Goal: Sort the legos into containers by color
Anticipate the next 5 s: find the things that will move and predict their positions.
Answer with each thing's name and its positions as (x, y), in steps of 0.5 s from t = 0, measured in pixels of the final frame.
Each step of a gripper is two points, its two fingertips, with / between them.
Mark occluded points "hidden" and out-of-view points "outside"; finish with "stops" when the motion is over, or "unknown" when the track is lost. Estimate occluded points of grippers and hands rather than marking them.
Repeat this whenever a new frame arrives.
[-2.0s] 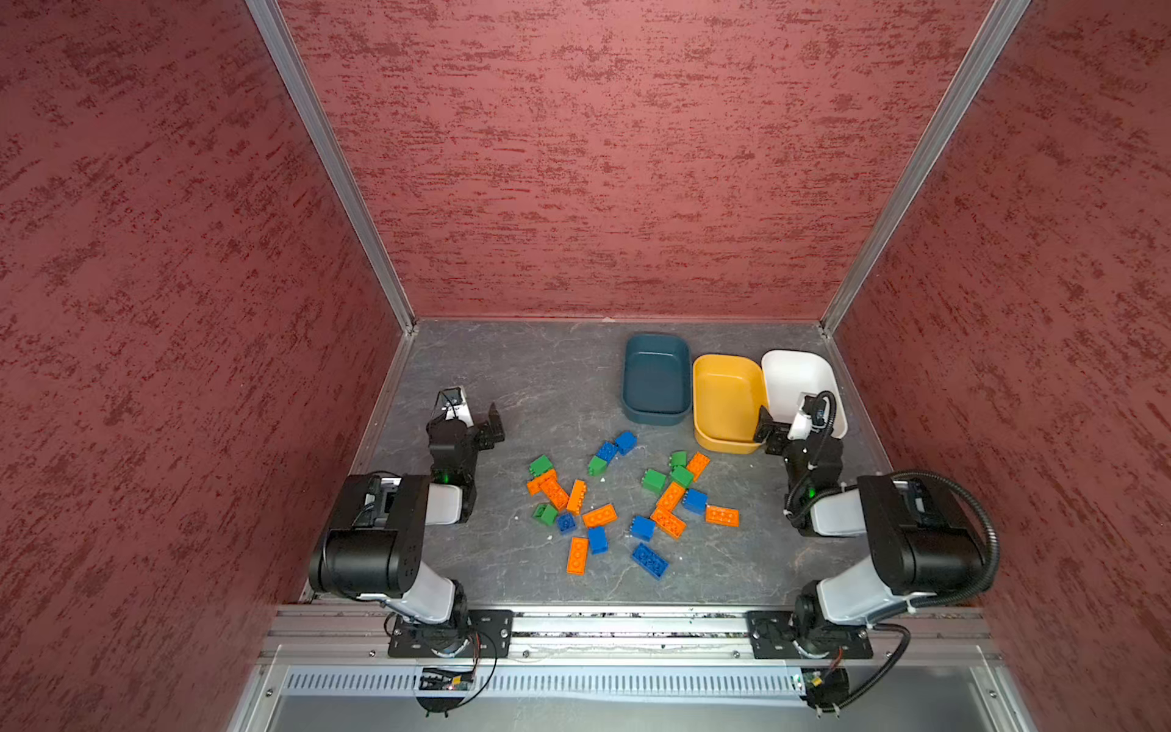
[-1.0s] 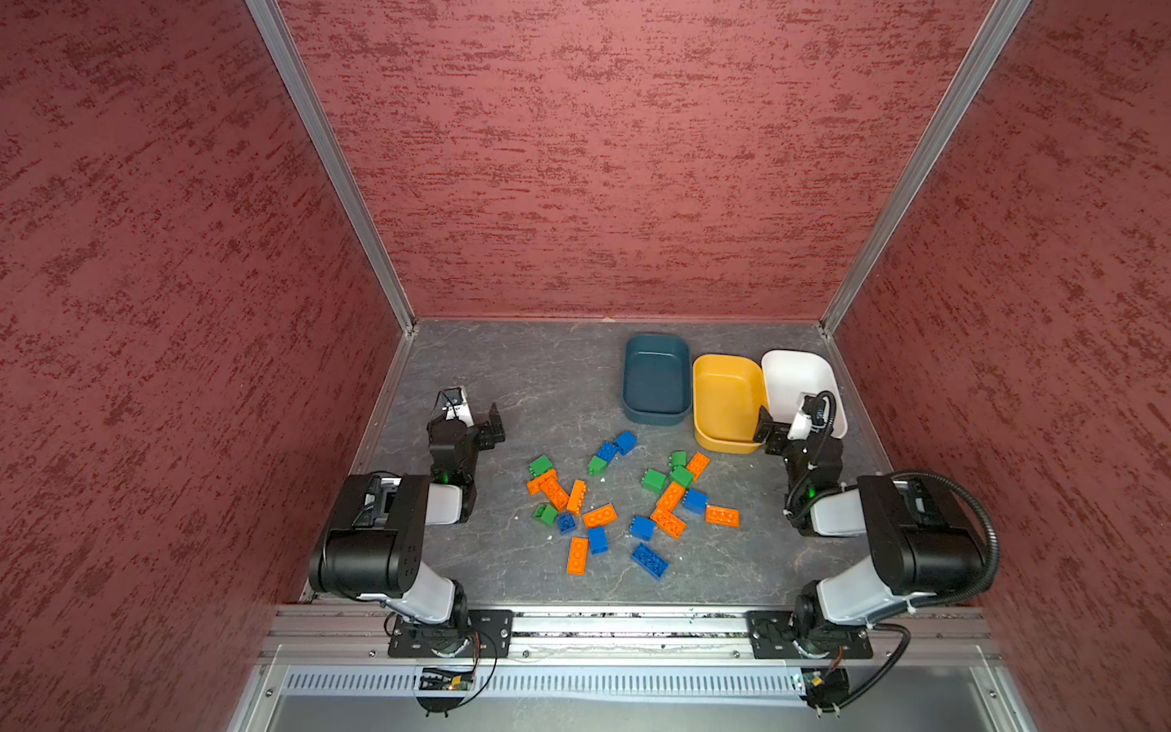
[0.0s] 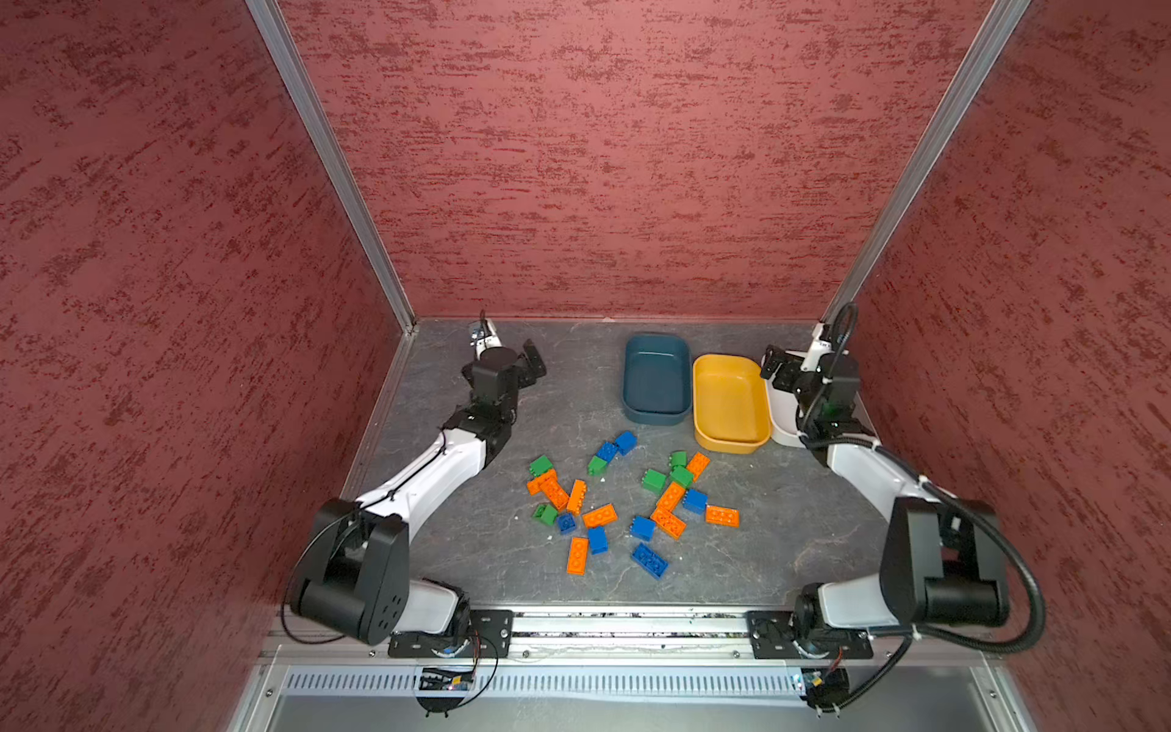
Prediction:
teal container: (657, 377) (657, 377) (657, 377) (654, 377) (648, 377) (628, 378) (594, 380) (574, 382) stops
yellow container: (730, 403) (730, 403) (730, 403) (728, 392) (720, 386) (699, 386) (665, 386) (647, 386) stops
white container: (803, 399) (803, 399) (803, 399) (800, 389) (793, 384) (772, 383) (735, 380) (715, 378) stops
robot's left gripper: (488, 357)/(531, 343) (583, 377)/(621, 369) (594, 381)/(631, 376) (591, 380)/(629, 377) (590, 372)/(628, 369) (568, 388)/(606, 387) (526, 396)/(565, 391) (524, 391)/(564, 385) (556, 402)/(598, 407) (610, 431)/(638, 447) (616, 434)/(638, 448)
robot's right gripper: (769, 347)/(811, 359) (752, 393)/(782, 400) (754, 394)/(769, 396) (753, 377)/(763, 380) (747, 375)/(762, 378) (720, 377)/(733, 379) (684, 371)/(697, 373) (667, 365)/(684, 367) (680, 374)/(720, 380) (707, 395)/(745, 408) (711, 392)/(749, 406)

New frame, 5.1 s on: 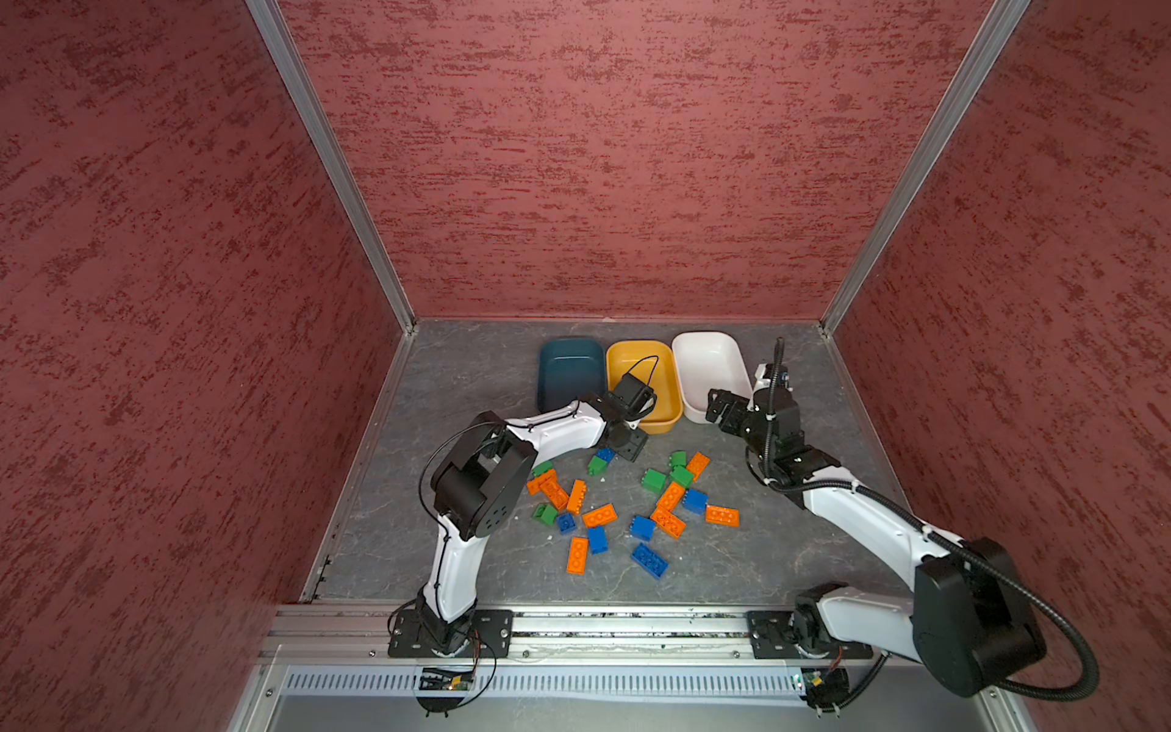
small green brick: (653, 479) (653, 479) (653, 479) (653, 479) (653, 479) hidden hidden hidden (648, 414) hidden hidden
robot's left gripper: (616, 434)/(637, 448) (624, 441)/(635, 449) (614, 424)/(626, 430) (562, 371)/(574, 369) (563, 368)/(598, 360) (546, 369)/(586, 358) (544, 370)/(583, 357) (551, 367)/(591, 356) (551, 365)/(592, 355) (543, 378)/(585, 369) (566, 388)/(609, 385)
robot's right gripper: (711, 392)/(750, 406) (710, 396)/(749, 409) (685, 411)/(722, 413) (650, 444)/(680, 424) (644, 489)/(662, 457) (643, 494)/(653, 471) (649, 487)/(653, 474) (644, 467)/(649, 454) (635, 389)/(646, 382) (626, 365)/(638, 361) (634, 391)/(671, 382)

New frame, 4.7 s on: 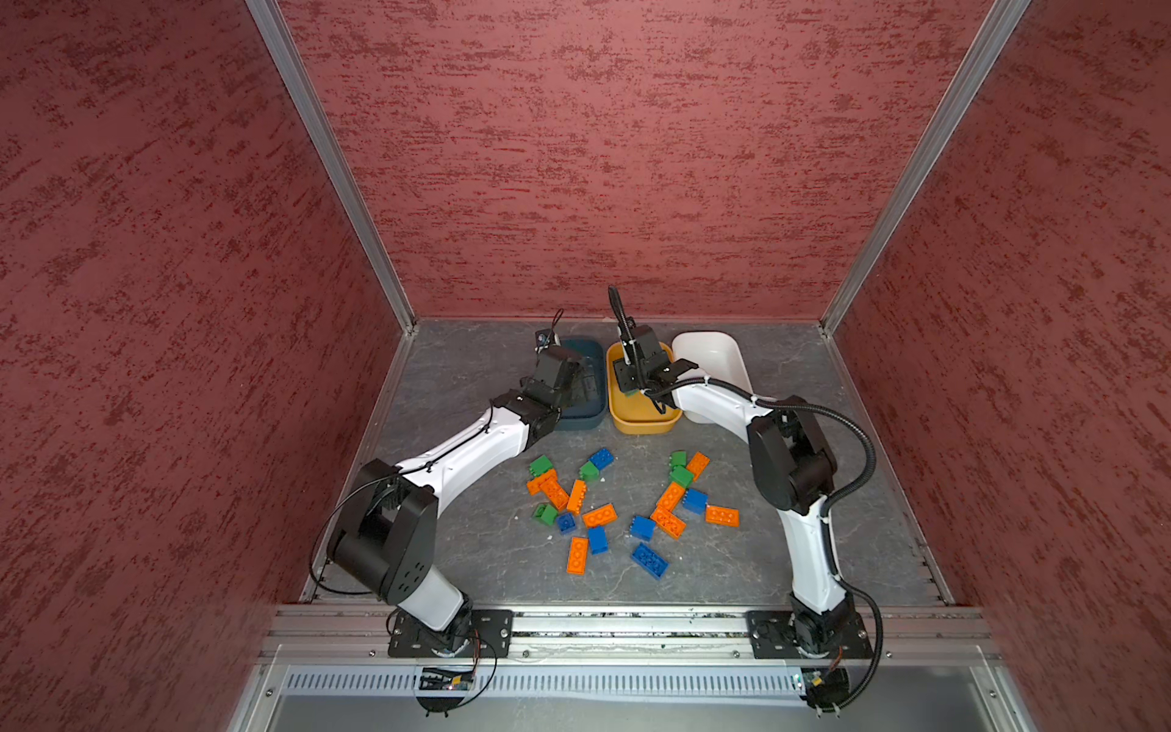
long orange brick: (723, 516) (723, 516) (723, 516) (722, 522) (720, 527) (718, 530) hidden (737, 443) hidden hidden (708, 379)
robot's left gripper: (546, 382)/(588, 374) (583, 394)/(626, 393) (598, 401)/(641, 400) (599, 399)/(642, 397) (600, 401)/(643, 400) (600, 402)/(643, 401) (609, 406)/(652, 407) (629, 409)/(666, 422) (623, 395)/(659, 406) (610, 393)/(646, 398) (619, 407)/(657, 414)
robot's right gripper: (623, 367)/(642, 361) (652, 411)/(693, 405) (697, 484)/(740, 491) (685, 497)/(725, 503) (698, 521)/(725, 526) (705, 532)/(724, 532) (717, 521)/(732, 522) (727, 458)/(741, 462) (732, 388)/(744, 391) (711, 371)/(723, 373) (704, 376)/(730, 380)

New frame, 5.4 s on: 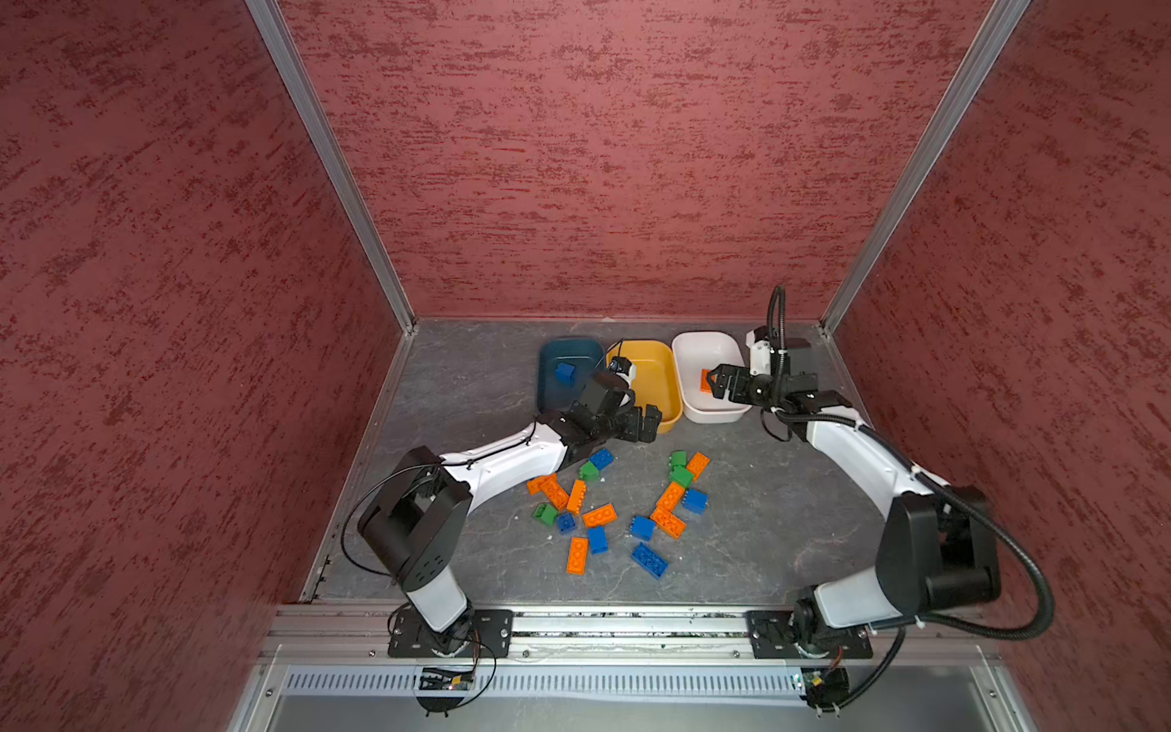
small blue brick: (602, 457) (602, 457) hidden hidden hidden hidden hidden hidden hidden (587, 388) (587, 388)
robot's left gripper: (620, 409)/(660, 417) (620, 414)/(661, 423) (602, 443)/(640, 452) (591, 449)/(617, 459) (593, 459)/(612, 469) (597, 461)/(609, 467) (598, 448)/(610, 452) (575, 382)/(588, 382) (565, 371)/(577, 369) (569, 374)/(603, 370) (574, 377)/(613, 374)
robot's right gripper: (709, 376)/(747, 382) (726, 418)/(764, 428) (702, 421)/(733, 434) (706, 410)/(738, 424) (707, 412)/(739, 426) (686, 421)/(718, 426) (674, 421)/(706, 424) stops

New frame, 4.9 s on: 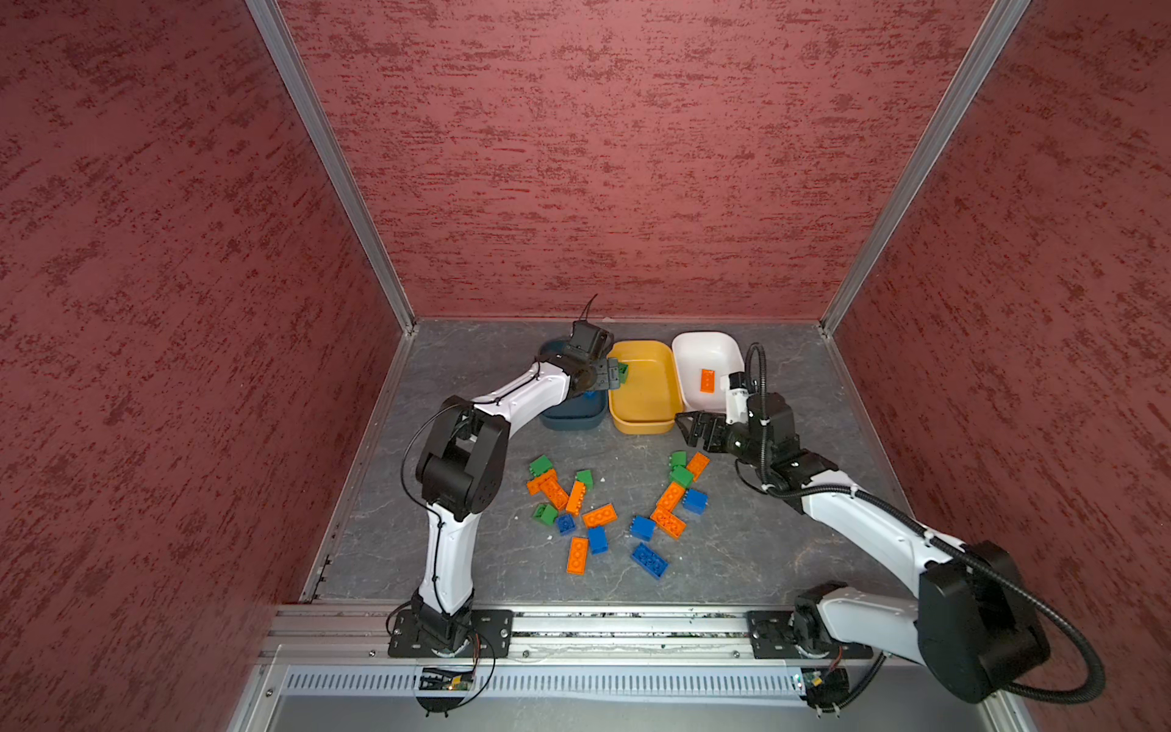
small green brick: (681, 476) (681, 476) hidden hidden (681, 485) hidden (650, 423) hidden (642, 410) stops
long orange brick: (670, 496) (670, 496) (670, 496) (665, 498) (646, 498) stops
robot's left gripper: (573, 377)/(612, 374) (572, 392)/(614, 392) (574, 407)/(616, 403) (574, 407)/(616, 402) (574, 410)/(616, 405) (574, 411)/(616, 407) (574, 411)/(616, 406) (562, 415)/(605, 409) stops
robot's right gripper: (675, 418)/(709, 420) (657, 453)/(693, 449) (671, 486)/(704, 485) (667, 477)/(689, 470) (671, 475)/(684, 470) (671, 463)/(685, 459) (645, 406)/(658, 403) (645, 388)/(658, 386) (643, 398)/(672, 394) (660, 446)/(686, 444) (656, 454)/(676, 451)

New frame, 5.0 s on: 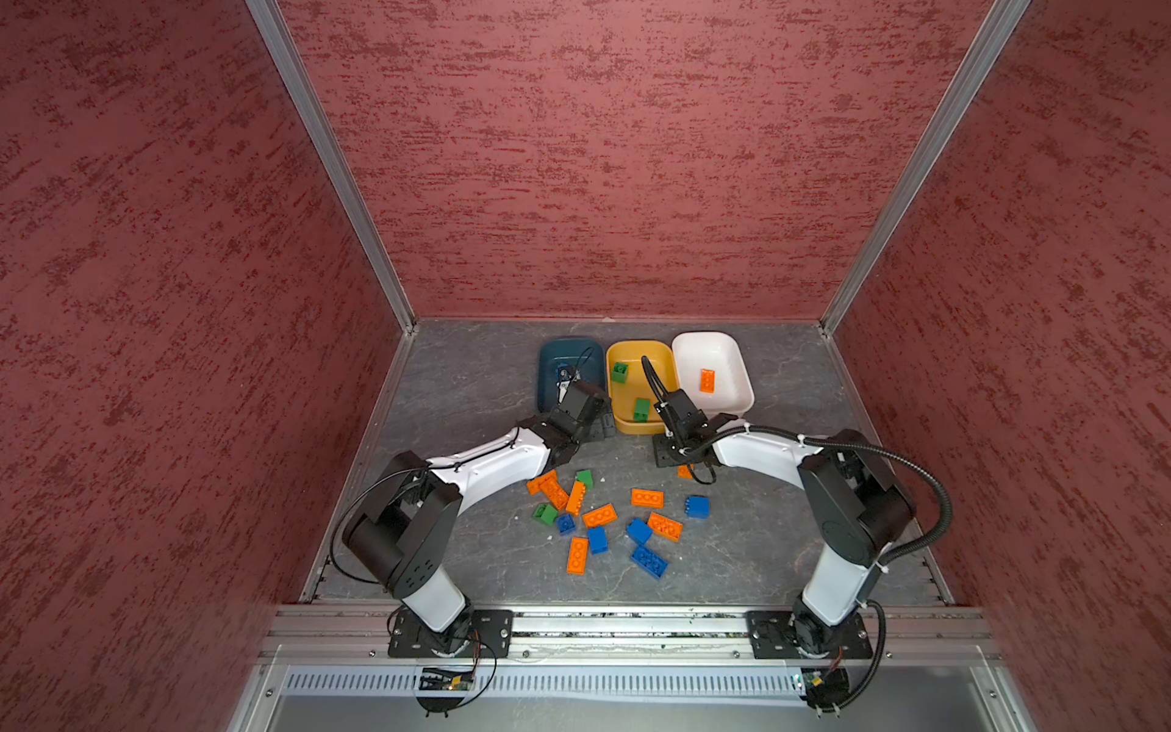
robot's left gripper: (565, 420)/(607, 413) (565, 420)/(607, 413) (556, 429)/(599, 424) (556, 457)/(597, 455) (562, 474)/(592, 474) (560, 504)/(590, 508) (554, 530)/(578, 530) (559, 524)/(574, 524) (565, 456)/(580, 455) (566, 400)/(579, 399) (563, 393)/(585, 390)
robot's right gripper: (656, 454)/(676, 451) (658, 455)/(671, 452) (646, 411)/(659, 408) (638, 378)/(651, 376) (626, 390)/(664, 381) (641, 401)/(680, 394) (641, 399)/(680, 393) (640, 407)/(678, 399) (659, 436)/(699, 434) (674, 463)/(715, 467) (679, 466)/(705, 469)

